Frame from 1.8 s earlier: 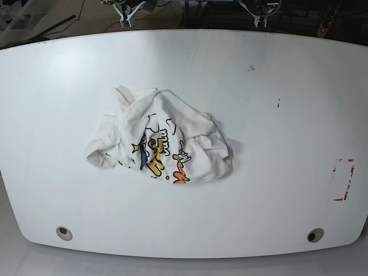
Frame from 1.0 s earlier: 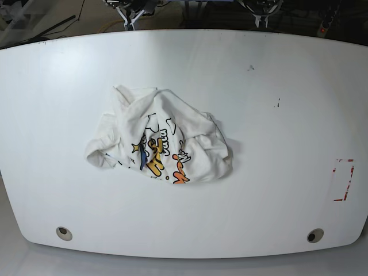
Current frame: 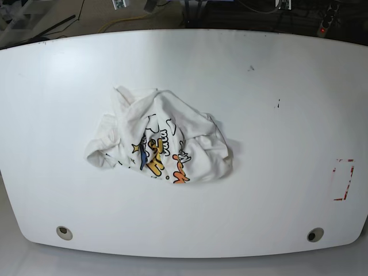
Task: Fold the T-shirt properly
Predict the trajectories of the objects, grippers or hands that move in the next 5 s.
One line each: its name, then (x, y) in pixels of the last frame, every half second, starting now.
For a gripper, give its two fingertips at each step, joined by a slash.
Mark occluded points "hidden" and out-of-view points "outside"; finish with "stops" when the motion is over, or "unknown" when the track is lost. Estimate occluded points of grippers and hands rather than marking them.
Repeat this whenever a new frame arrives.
white printed T-shirt: (162, 138) (162, 138) (162, 138) (162, 138) (162, 138) (162, 138) (161, 138) (158, 138) (150, 138) (138, 135) (132, 134)
robot's left gripper: outside (295, 5)/(272, 3) (299, 42)/(273, 40) (305, 76)/(274, 73) (300, 83)/(269, 77) (304, 86)/(273, 78) (295, 91)/(264, 82) (261, 122)/(232, 111) (241, 119)/(214, 105) (213, 123)/(188, 107) (182, 117)/(160, 97)
robot's right gripper: outside outside (114, 42)/(109, 42) (126, 72)/(109, 75) (125, 85)/(104, 89) (124, 100)/(103, 104) (112, 110)/(111, 110) (96, 116)/(95, 117) (64, 136)/(63, 136) (53, 149)/(52, 149) (54, 148)/(52, 148)

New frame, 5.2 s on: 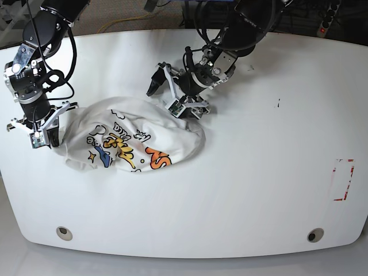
white printed T-shirt: (131, 134) (132, 136) (160, 135) (183, 163) (200, 208) (202, 222) (192, 159) (190, 139) (189, 127) stops
robot's left gripper: (175, 118)/(153, 100) (177, 117)/(176, 116) (245, 135)/(243, 134) (309, 171)/(308, 171) (358, 236)/(357, 236) (364, 224)/(362, 224) (347, 150)/(346, 150) (341, 108)/(340, 108) (340, 91)/(339, 91) stops
robot's right gripper: (54, 148)/(52, 148) (55, 145)/(53, 145) (55, 152)/(53, 152) (79, 194)/(77, 194) (51, 261)/(50, 261) (42, 237)/(41, 238) (68, 137)/(67, 138) (90, 81)/(89, 81) (91, 62)/(90, 63) (92, 61)/(90, 61) (102, 72)/(85, 73)

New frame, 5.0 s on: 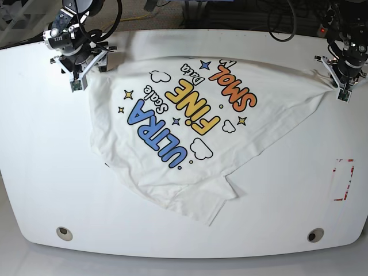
white printed T-shirt: (190, 125) (190, 127) (191, 126) (193, 129) (195, 131) (191, 125) (191, 105) stops
robot's left gripper: (340, 91)/(339, 91) (339, 91)/(338, 91) (342, 94)/(342, 93) (352, 114)/(351, 114) (353, 148)/(352, 148) (350, 150)/(349, 150) (342, 125)/(341, 124) (340, 121)/(339, 121) (330, 118)/(329, 118) (332, 123)/(331, 122) (338, 126)/(337, 126)
robot's right gripper: (102, 72)/(85, 73) (97, 110)/(79, 112) (105, 139)/(89, 140) (111, 134)/(97, 135) (108, 134)/(107, 134) (99, 119)/(98, 119) (100, 73)/(99, 73) (105, 101)/(90, 103) (106, 135)/(92, 136) (116, 142)/(103, 142) (124, 142)/(119, 142)

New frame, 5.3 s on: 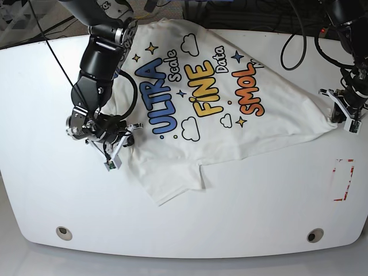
white printed T-shirt: (192, 103) (195, 116) (195, 195) (210, 210) (219, 207) (209, 150) (209, 140) (210, 129) (211, 121) stops
robot's left gripper: (337, 126)/(336, 126) (345, 154)/(344, 154) outside outside outside/(367, 207) (348, 125)/(347, 125) (342, 89)/(341, 89) (349, 92)/(329, 83) (352, 126)/(333, 120) (355, 142)/(337, 139) (353, 155)/(335, 157)
robot's right gripper: (128, 142)/(128, 142) (114, 173)/(113, 173) (82, 247)/(81, 247) outside (72, 205)/(71, 206) (92, 111)/(91, 111) (110, 70)/(98, 74) (110, 87)/(89, 91) (108, 137)/(89, 138) (109, 149)/(94, 147) (122, 154)/(114, 152)

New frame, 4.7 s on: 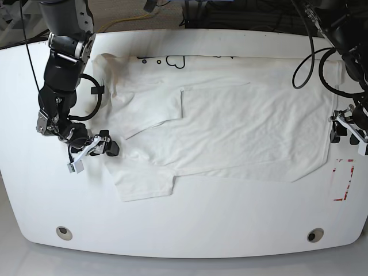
white printed T-shirt: (211, 121) (211, 121) (211, 121) (211, 121) (216, 143) (229, 199) (237, 250) (219, 226) (211, 166) (214, 140) (212, 129)
robot's left gripper: (352, 148)/(336, 147) (349, 160)/(328, 162) (331, 155)/(311, 157) (321, 156)/(307, 158) (317, 159)/(317, 159) (339, 200)/(338, 200) outside outside (352, 156)/(352, 156) (341, 113)/(341, 112) (348, 90)/(326, 79)
robot's right gripper: (115, 152)/(100, 150) (118, 151)/(118, 151) (118, 151)/(118, 151) (118, 151)/(118, 151) (118, 158)/(117, 158) (97, 216)/(96, 216) outside (81, 250)/(80, 250) (93, 158)/(93, 159) (107, 111)/(107, 111) (113, 79)/(104, 83)

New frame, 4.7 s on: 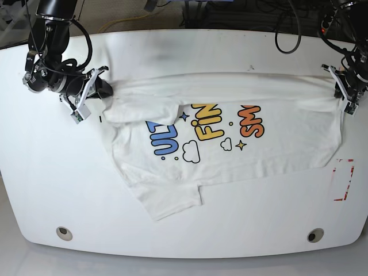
white printed T-shirt: (213, 134) (211, 127) (211, 124) (211, 124) (209, 126) (205, 128) (205, 128) (205, 128) (204, 106) (216, 97) (217, 96)
robot's left gripper: (339, 101)/(338, 100) (350, 82)/(330, 73) (365, 100)/(347, 93) (344, 90)/(327, 83) (341, 92)/(325, 86) (338, 92)/(321, 85) (339, 94)/(321, 88) (333, 83)/(316, 78) (334, 58)/(316, 53) (349, 72)/(330, 68) (356, 100)/(337, 98)
robot's right gripper: (110, 96)/(109, 97) (112, 68)/(99, 75) (98, 75)/(83, 83) (135, 75)/(120, 82) (103, 79)/(88, 83) (95, 96)/(78, 102) (109, 82)/(93, 88) (109, 71)/(94, 75) (102, 48)/(87, 55) (92, 71)/(76, 78) (100, 123)/(85, 128)

